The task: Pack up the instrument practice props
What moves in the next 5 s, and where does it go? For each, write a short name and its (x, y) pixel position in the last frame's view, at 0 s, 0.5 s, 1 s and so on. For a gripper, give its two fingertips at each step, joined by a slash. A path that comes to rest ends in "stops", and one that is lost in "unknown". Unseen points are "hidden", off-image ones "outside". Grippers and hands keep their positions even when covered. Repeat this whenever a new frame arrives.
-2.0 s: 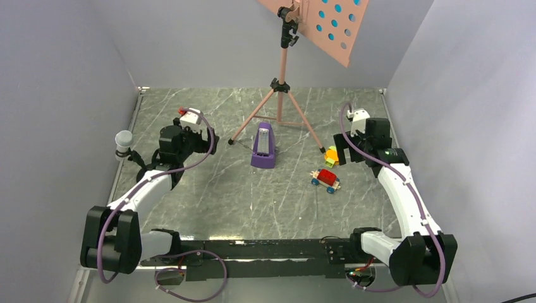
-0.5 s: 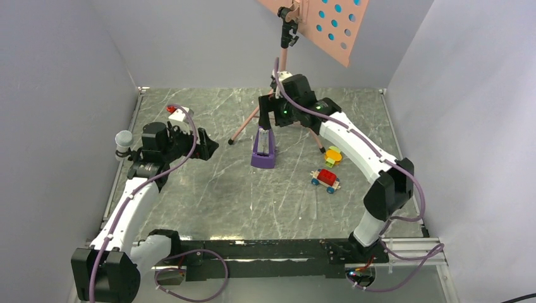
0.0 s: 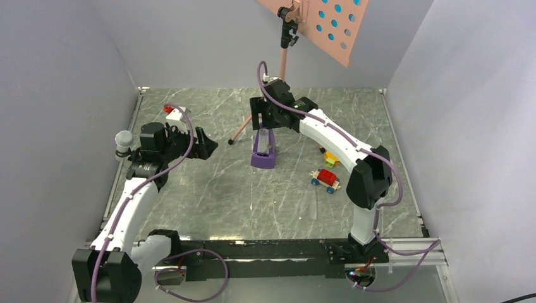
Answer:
purple metronome: (264, 147) (264, 147) (261, 160) (258, 169) (256, 174) stops
robot's left gripper: (197, 139)/(217, 143) (189, 137)/(208, 139) (195, 139)/(213, 145) (216, 148)/(227, 166) (244, 143)/(247, 165) (254, 145)/(252, 163) (257, 151)/(254, 170) stops
robot's right gripper: (254, 125)/(274, 123) (256, 132)/(271, 130) (252, 145)/(263, 137) (248, 165)/(255, 146) (275, 152)/(283, 128) (282, 172)/(286, 154) (276, 178)/(278, 161) (270, 174)/(273, 162) (270, 173)/(272, 160) (266, 164)/(270, 153) (266, 161)/(269, 152)

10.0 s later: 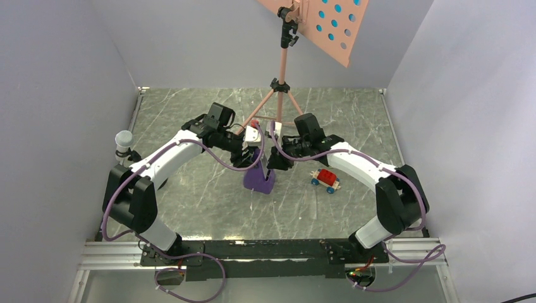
robot's right gripper: (267, 167)/(268, 161) (268, 166)/(269, 161) (269, 165)/(270, 162) (269, 165)/(269, 162) (267, 166)/(267, 163) (266, 164)/(267, 162) (267, 163)/(268, 160) (267, 165)/(270, 153) (268, 171)/(271, 155) (274, 165)/(277, 154) (273, 166)/(275, 158)

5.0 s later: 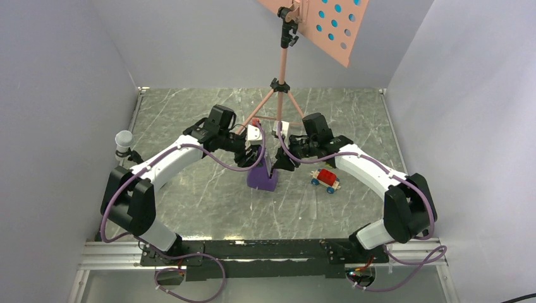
robot's left gripper: (263, 152)/(263, 165) (263, 152)/(263, 165) (263, 152)/(263, 165) (263, 152)/(263, 165) (263, 151)/(263, 164) (263, 150)/(264, 162) (259, 142)/(263, 164) (248, 137)/(257, 160) (242, 149)/(253, 169) (239, 146)/(252, 166) (235, 143)/(250, 163)
robot's right gripper: (273, 166)/(275, 158) (273, 165)/(274, 160) (272, 162)/(273, 160) (269, 161)/(269, 159) (268, 163)/(269, 160) (269, 165)/(270, 159) (272, 167)/(275, 152) (288, 177)/(301, 169) (300, 199)/(321, 198) (302, 197)/(319, 197) (299, 203)/(313, 204)

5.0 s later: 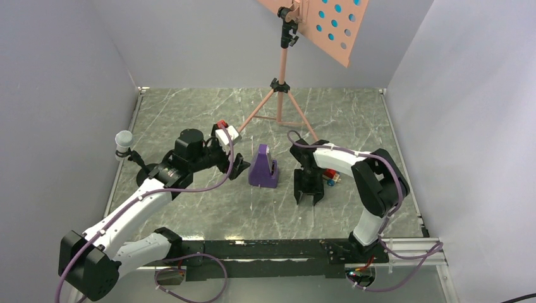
clear plastic metronome cover: (307, 203) (300, 165) (291, 129) (288, 115) (287, 118) (289, 121) (290, 125) (285, 144) (282, 149) (277, 153) (273, 157)
robot's left gripper: (235, 143)/(250, 163) (245, 140)/(254, 165) (262, 126)/(270, 150) (267, 118)/(276, 142) (261, 114)/(272, 138) (260, 119)/(268, 144) (265, 107)/(268, 131) (256, 133)/(257, 155) (262, 137)/(261, 158) (264, 142)/(264, 153) (265, 145)/(264, 156)
robot's right gripper: (299, 203)/(313, 204) (292, 169)/(302, 165) (281, 128)/(291, 120) (278, 115)/(287, 108) (278, 123)/(286, 113) (280, 127)/(288, 116) (286, 130)/(289, 117) (282, 151)/(283, 137) (281, 152)/(282, 138) (277, 159)/(278, 146) (275, 160)/(277, 147)

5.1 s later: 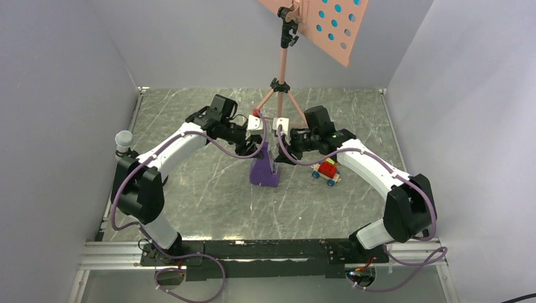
robot's left gripper: (264, 145)/(264, 157) (265, 147)/(264, 158) (265, 147)/(264, 158) (265, 147)/(264, 159) (265, 147)/(264, 159) (265, 147)/(264, 159) (265, 147)/(264, 159) (264, 147)/(264, 158) (255, 145)/(257, 167) (245, 134)/(250, 151) (240, 137)/(247, 149)
robot's right gripper: (275, 159)/(277, 146) (274, 162)/(275, 149) (270, 162)/(271, 149) (270, 162)/(271, 149) (271, 162)/(273, 149) (271, 163)/(272, 151) (269, 162)/(271, 150) (266, 162)/(267, 150) (271, 174)/(272, 152) (276, 158)/(276, 135) (273, 157)/(264, 133)

